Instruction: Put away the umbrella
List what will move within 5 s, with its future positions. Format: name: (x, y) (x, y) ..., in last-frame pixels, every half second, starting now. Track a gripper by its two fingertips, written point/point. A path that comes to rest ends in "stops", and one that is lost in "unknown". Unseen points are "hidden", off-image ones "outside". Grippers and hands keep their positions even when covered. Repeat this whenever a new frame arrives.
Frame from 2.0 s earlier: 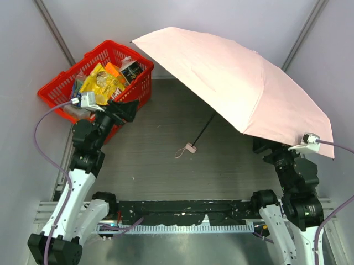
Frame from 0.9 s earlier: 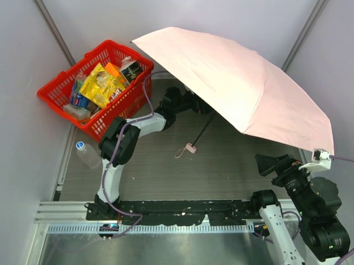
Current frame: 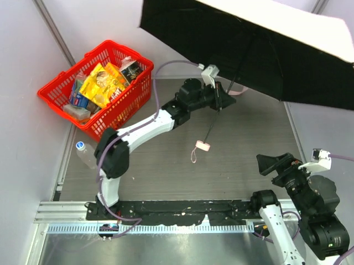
pink umbrella with black lining: (252, 49) (221, 37) (236, 56) (242, 60) (235, 55) (235, 48) (230, 49) (230, 49) (232, 51) (232, 51) (243, 52)
robot's left gripper: (236, 100)/(237, 100) (218, 93)/(219, 93) (207, 103)/(208, 104) (212, 108)/(213, 108) (192, 105)/(209, 113) (230, 130)/(230, 131) (230, 127)/(230, 127) (231, 130)/(232, 131) (235, 132)/(236, 132) (236, 130)/(237, 130) (229, 131)/(230, 131)
robot's right gripper: (259, 154)/(274, 162) (239, 107)/(252, 116) (221, 72)/(231, 80) (222, 69)/(225, 72) (220, 74)/(220, 74) (226, 69)/(226, 69) (248, 42)/(246, 50) (246, 35)/(245, 43) (244, 34)/(243, 41) (243, 37)/(242, 40) (240, 64)/(240, 67)

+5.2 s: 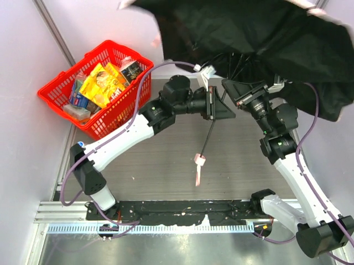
pink umbrella with black lining: (249, 52) (252, 63) (259, 78) (260, 61) (256, 49) (221, 82) (244, 83) (242, 80) (242, 76) (243, 78) (241, 84)
robot's left gripper: (235, 115)/(236, 115) (225, 116)/(231, 118) (202, 108)/(213, 118) (215, 102)/(226, 106) (235, 123)/(235, 123) (217, 118)/(218, 118) (203, 116)/(210, 118) (213, 112)/(221, 113) (236, 119)/(237, 119) (227, 115)/(227, 115) (213, 119)/(217, 119)
robot's right gripper: (224, 80)/(224, 82) (230, 77)/(228, 80) (237, 79)/(234, 83) (237, 71)/(235, 75) (238, 63)/(237, 67) (205, 100)/(206, 103) (234, 93)/(233, 97) (229, 94)/(227, 97) (228, 94)/(226, 97) (221, 101)/(220, 104) (223, 99)/(222, 102)

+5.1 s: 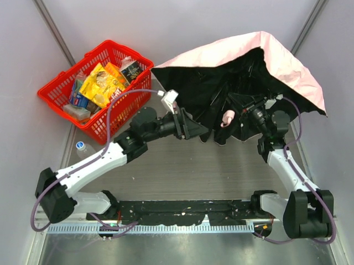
pink umbrella with black lining: (241, 86) (241, 80) (243, 81) (248, 83) (253, 89) (252, 97) (245, 105) (240, 110) (238, 112) (232, 113) (205, 99)
robot's left gripper: (201, 126)/(207, 127) (181, 88)/(188, 84) (196, 84)/(198, 82) (225, 95)/(225, 95) (201, 139)/(206, 144) (155, 96)/(168, 105) (195, 89)/(203, 95) (196, 100)/(204, 112) (208, 89)/(220, 97) (217, 91)/(218, 92) (179, 81)/(182, 82)
robot's right gripper: (229, 94)/(227, 97) (228, 97)/(225, 100) (227, 100)/(225, 102) (221, 98)/(218, 100) (226, 96)/(226, 97) (218, 110)/(220, 108) (209, 127)/(209, 122) (208, 127)/(209, 122) (205, 127)/(206, 122) (203, 127)/(204, 123) (205, 131)/(214, 130)

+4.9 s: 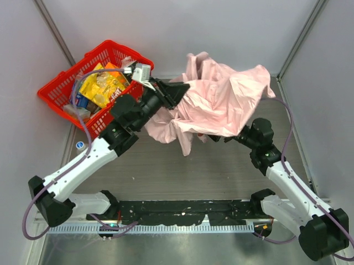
pink umbrella with black lining: (210, 100) (186, 100) (187, 102) (195, 102) (198, 108) (197, 113) (191, 119) (191, 123) (196, 125) (190, 129) (185, 133)
robot's left gripper: (185, 83)/(188, 84) (161, 84)/(164, 84) (169, 85)/(171, 84) (178, 87)/(179, 86) (183, 86)/(183, 85) (182, 93)/(182, 94) (184, 95)/(185, 95) (190, 96)/(191, 95) (189, 98)/(190, 98) (189, 101)/(190, 101) (192, 106)/(193, 105)
robot's right gripper: (204, 128)/(212, 126) (229, 120)/(242, 122) (214, 106)/(222, 107) (208, 100)/(208, 101) (207, 120)/(210, 122) (234, 123)/(247, 121) (216, 103)/(219, 103) (197, 105)/(207, 104) (220, 113)/(238, 106) (208, 127)/(222, 118) (188, 127)/(199, 121)

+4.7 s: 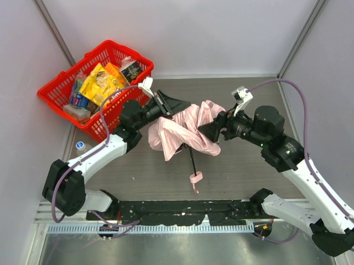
pink umbrella with black lining: (187, 131) (184, 135) (181, 132) (179, 130) (179, 131) (180, 128) (186, 124) (183, 120) (181, 123) (180, 126) (179, 128)
robot's left gripper: (189, 104)/(190, 103) (194, 108)/(195, 107) (181, 106)/(184, 105) (181, 102)/(184, 100) (182, 105)/(184, 104) (180, 103)/(182, 102) (188, 103)/(189, 103) (178, 99)/(180, 98) (183, 99)/(184, 99) (184, 102)/(185, 100) (183, 102)/(185, 101)
robot's right gripper: (199, 127)/(212, 120) (181, 129)/(194, 123) (194, 119)/(209, 112) (174, 135)/(184, 127) (179, 130)/(180, 130) (188, 134)/(188, 134) (177, 132)/(186, 128) (201, 131)/(215, 122) (188, 122)/(201, 113) (183, 121)/(199, 112) (172, 123)/(189, 115)

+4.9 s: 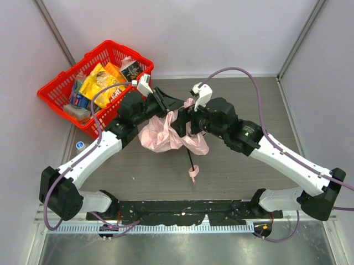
pink umbrella with black lining: (178, 128) (180, 127) (182, 126) (186, 127) (185, 125) (188, 124) (222, 112) (224, 125) (215, 139) (206, 147) (202, 150)
robot's left gripper: (183, 103)/(184, 102) (186, 102)/(187, 101) (187, 103)/(188, 102) (188, 108)/(189, 107) (192, 107)/(192, 107) (194, 107)/(194, 106) (140, 88)/(149, 92) (145, 123)/(152, 122) (152, 148)/(158, 143) (164, 154)/(171, 146) (169, 157)/(175, 144)
robot's right gripper: (172, 124)/(189, 116) (172, 123)/(189, 113) (177, 121)/(193, 111) (183, 125)/(201, 113) (175, 123)/(189, 111) (178, 123)/(184, 118) (210, 113)/(217, 108) (205, 116)/(210, 111) (196, 148)/(199, 142) (185, 153)/(188, 150) (182, 156)/(185, 154)

